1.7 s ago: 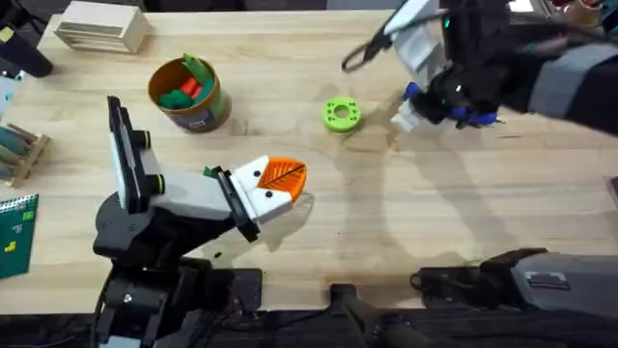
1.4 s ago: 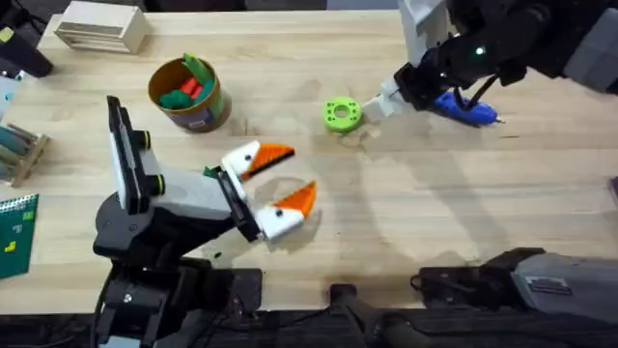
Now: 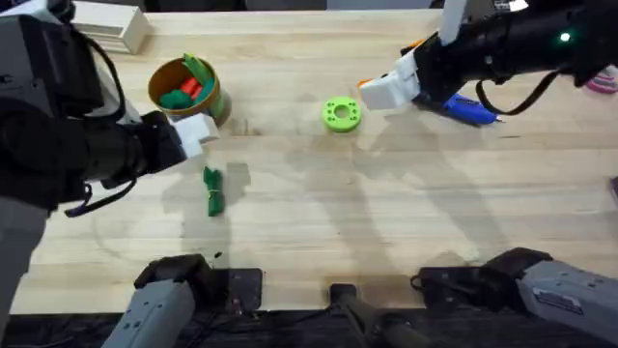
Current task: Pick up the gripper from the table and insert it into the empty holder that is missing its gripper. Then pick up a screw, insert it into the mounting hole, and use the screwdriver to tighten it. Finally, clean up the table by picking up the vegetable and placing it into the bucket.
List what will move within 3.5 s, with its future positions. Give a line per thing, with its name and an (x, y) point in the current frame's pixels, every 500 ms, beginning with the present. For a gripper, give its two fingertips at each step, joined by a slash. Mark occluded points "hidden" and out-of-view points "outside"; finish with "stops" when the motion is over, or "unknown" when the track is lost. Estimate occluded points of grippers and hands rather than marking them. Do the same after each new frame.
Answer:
green toy vegetable bundle: (213, 191) (213, 191) (213, 191) (213, 191) (199, 147) (184, 102) (178, 82) (181, 81)
left gripper: (148, 171)/(206, 143) (159, 182)/(214, 157) (175, 186)/(229, 170) (189, 198)/(242, 186) (182, 149)/(218, 140) (176, 100)/(194, 95) (170, 77)/(182, 73) (152, 84)/(193, 58)
right gripper: (358, 85)/(407, 51) (363, 81)/(410, 49) (368, 78)/(415, 47) (370, 77)/(417, 46) (369, 75)/(416, 44) stops

